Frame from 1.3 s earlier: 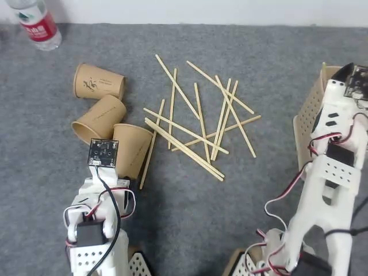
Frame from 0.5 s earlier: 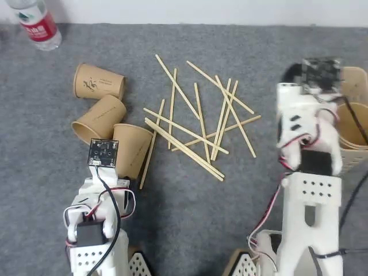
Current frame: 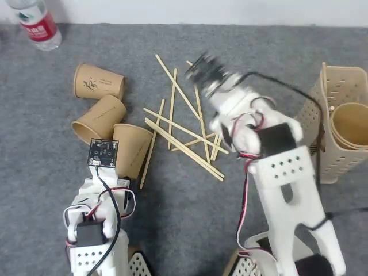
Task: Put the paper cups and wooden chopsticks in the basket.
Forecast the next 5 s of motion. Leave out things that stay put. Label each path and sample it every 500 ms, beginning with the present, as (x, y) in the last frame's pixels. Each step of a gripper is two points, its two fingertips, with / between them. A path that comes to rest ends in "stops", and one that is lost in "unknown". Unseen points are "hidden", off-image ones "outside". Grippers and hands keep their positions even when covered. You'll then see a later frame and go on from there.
beige perforated basket: (333, 125) (333, 125) (333, 125) (326, 123) (287, 137) (274, 148) (278, 149) (278, 149) (278, 149) (278, 149) (281, 149)
stack of brown paper cups: (347, 131) hidden hidden hidden (276, 159) (245, 178) (246, 180) stops
wooden chopstick: (220, 87) (220, 87) (220, 87) (220, 87) (226, 79) (232, 75) stops
wooden chopstick: hidden hidden hidden (236, 116) (227, 112) (221, 110) (222, 109) (223, 109) stops
wooden chopstick: (221, 119) (221, 119) (221, 119) (221, 119) (214, 118) stops
wooden chopstick: (225, 120) (225, 120) (225, 120) (225, 120) (222, 120) (217, 120) stops
wooden chopstick: (186, 131) (186, 131) (186, 131) (186, 131) (182, 137) (180, 145) stops
wooden chopstick: (324, 95) (324, 95) (324, 95) (317, 92) hidden (224, 106) (229, 108) (235, 111) stops
wooden chopstick: hidden hidden hidden hidden (228, 158) (227, 162) (226, 166) stops
wooden chopstick: hidden hidden hidden hidden (236, 148) (239, 153) (242, 157) (243, 158) (243, 158) hidden (245, 158)
left gripper: (116, 175)/(112, 175) (116, 175)/(112, 175) (116, 175)/(112, 175) (116, 175)/(112, 175) (116, 175)/(112, 175) (115, 171)/(109, 172) (112, 170)/(106, 170) stops
right gripper: (217, 113)/(224, 109) (260, 101)/(271, 103) (302, 90)/(319, 97) (315, 83)/(334, 93) (243, 117)/(256, 116) (225, 139)/(236, 135) (229, 131)/(240, 127) (230, 128)/(239, 125) (228, 132)/(237, 128) (210, 140)/(219, 135) (218, 138)/(226, 133)

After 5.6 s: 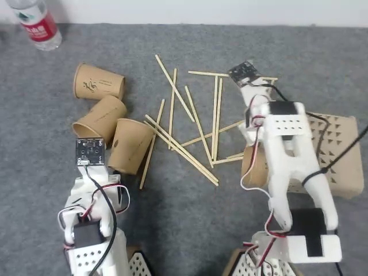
beige perforated basket: (312, 153) (320, 154) (320, 154) (320, 154) (320, 154) (319, 152) (319, 152) (319, 152) (319, 152) (321, 151) (325, 152)
stack of brown paper cups: (271, 169) (278, 170) (278, 170) (278, 170) (278, 170) (282, 170) (282, 170) (282, 170) (282, 170) (285, 168) (297, 172)
brown paper cup: (131, 146) (131, 146) (131, 146) (136, 131) (129, 162) stops
wooden chopstick: (270, 149) (277, 152) (277, 152) (277, 152) (277, 152) (279, 151) (279, 151) (279, 151) hidden hidden hidden
left gripper: (111, 171)/(105, 171) (111, 171)/(105, 171) (111, 171)/(105, 171) (129, 132)/(114, 136) (186, 125)/(173, 127) (195, 128)/(182, 130) (231, 119)/(222, 122) (270, 116)/(263, 120) (295, 125)/(285, 129) (298, 122)/(289, 127) (313, 122)/(304, 128)
right gripper: (263, 129)/(272, 127) (289, 125)/(298, 124) (279, 126)/(287, 125) (347, 132)/(355, 133) (367, 147)/(367, 150) (359, 145)/(367, 148) (358, 143)/(365, 145) (358, 143)/(365, 145) (358, 143)/(365, 145) (358, 143)/(365, 145) (367, 148)/(367, 151)

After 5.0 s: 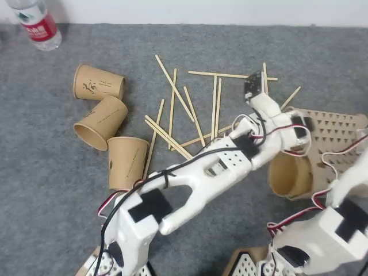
beige perforated basket: (325, 152) (332, 155) (337, 157) (330, 144) (320, 137) (320, 140) (321, 143) (311, 142) (273, 154) (255, 160) (255, 160)
stack of brown paper cups: (297, 172) (313, 176) (325, 179) (312, 163) (300, 155) (309, 155) (319, 154) (311, 153) (240, 176) (207, 187) (205, 188)
wooden chopstick: (198, 128) (198, 128) (198, 128) (198, 128) (198, 128) (198, 128) (198, 128) (198, 128) (197, 109) (193, 107) (189, 117)
wooden chopstick: (213, 117) (213, 117) (213, 117) (213, 117) (213, 117) (213, 117) (213, 117) hidden (200, 119) stops
wooden chopstick: (217, 120) (217, 120) (217, 120) (217, 120) (217, 120) (217, 120) (217, 120) hidden (205, 117) stops
wooden chopstick: (181, 153) (181, 153) (181, 153) (181, 153) (181, 153) (181, 153) (181, 153) (181, 153) (175, 155) stops
wooden chopstick: hidden hidden hidden hidden hidden hidden hidden (291, 112) hidden hidden (208, 145)
left gripper: (313, 122)/(304, 128) (326, 128)/(317, 133) (336, 133)/(327, 137) (338, 107)/(329, 113) (362, 73)/(352, 81) (358, 68)/(348, 76) (353, 63)/(344, 71) (328, 32)/(320, 39) (297, 77)/(290, 79) (257, 87)/(249, 87) (210, 64)/(203, 64)
right gripper: (367, 148)/(367, 151) (367, 153)/(367, 156) (367, 156)/(367, 159) (365, 152)/(366, 155) (352, 140)/(360, 143) (354, 148)/(362, 151) (356, 156)/(364, 159) (355, 157)/(362, 160) (353, 156)/(361, 158) (353, 154)/(360, 156) (352, 151)/(359, 154)

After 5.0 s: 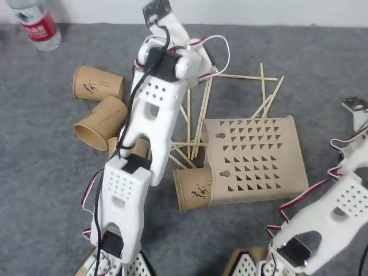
beige perforated basket: (255, 160) (255, 160) (255, 160) (255, 160) (255, 160) (255, 160) (255, 160) (262, 160) (269, 152) (284, 146) (298, 145)
stack of brown paper cups: (205, 188) (205, 188) (205, 188) (205, 188) (205, 188) (205, 188) (205, 188) (199, 187) (195, 189) (210, 202) (210, 204)
left gripper: (210, 64)/(203, 64) (165, 68)/(158, 70) (119, 72)/(113, 75) (133, 126)/(126, 128) (174, 110)/(166, 113) (215, 122)/(206, 126) (223, 125)/(214, 130) (235, 124)/(227, 129) (263, 115)/(253, 120) (299, 107)/(289, 113) (279, 80)/(271, 85)
right gripper: (352, 151)/(359, 154) (337, 143)/(344, 146) (322, 135)/(329, 138) (323, 128)/(331, 131) (322, 128)/(329, 131) (322, 126)/(329, 129) (314, 131)/(322, 133) (305, 147)/(313, 150) (311, 148)/(319, 150) (321, 151)/(329, 154) (336, 154)/(344, 157)

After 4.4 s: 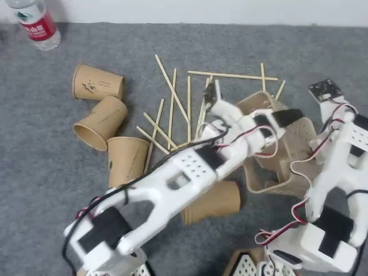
beige perforated basket: (282, 147) (296, 145) (309, 143) (321, 142) (322, 143) (321, 143) (318, 143) (315, 142) (315, 142) (317, 142) (321, 143)
stack of brown paper cups: (210, 202) (210, 203) (210, 205) (210, 206) (210, 206) (210, 206) (210, 206) (210, 206) (217, 202) (219, 185) (234, 155)
wooden chopstick: hidden hidden hidden (308, 106) (321, 111) (322, 111) (318, 111) (314, 110) (313, 110) (317, 111) (323, 112)
left gripper: (302, 113)/(292, 118) (283, 86)/(274, 91) (264, 58)/(256, 63) (235, 54)/(229, 58) (171, 141)/(164, 144) (179, 186)/(172, 190) (191, 189)/(185, 196) (204, 189)/(195, 199) (218, 192)/(211, 201) (222, 178)/(215, 185) (238, 147)/(231, 154)
right gripper: (319, 151)/(327, 154) (333, 153)/(341, 156) (348, 156)/(355, 159) (361, 157)/(367, 160) (367, 151)/(367, 154) (367, 143)/(367, 146) (362, 138)/(367, 141) (356, 134)/(364, 138) (355, 133)/(363, 137) (364, 140)/(366, 144) outside

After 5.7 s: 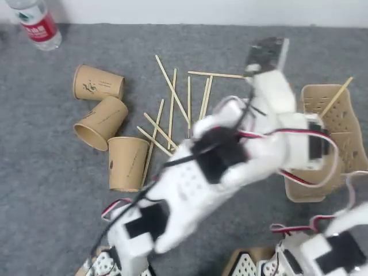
stack of brown paper cups: (315, 158) (332, 161) (345, 160) (340, 146) (332, 148) (337, 151) (337, 150) (337, 150) hidden hidden hidden
left gripper: (328, 144)/(320, 150) (348, 159)/(340, 163) (364, 167)/(356, 170) (359, 150)/(351, 154) (355, 151)/(345, 154) (366, 153)/(353, 156) (367, 142)/(363, 148) (367, 127)/(366, 133) (367, 131)/(364, 134) (367, 155)/(367, 158) (367, 150)/(367, 153)

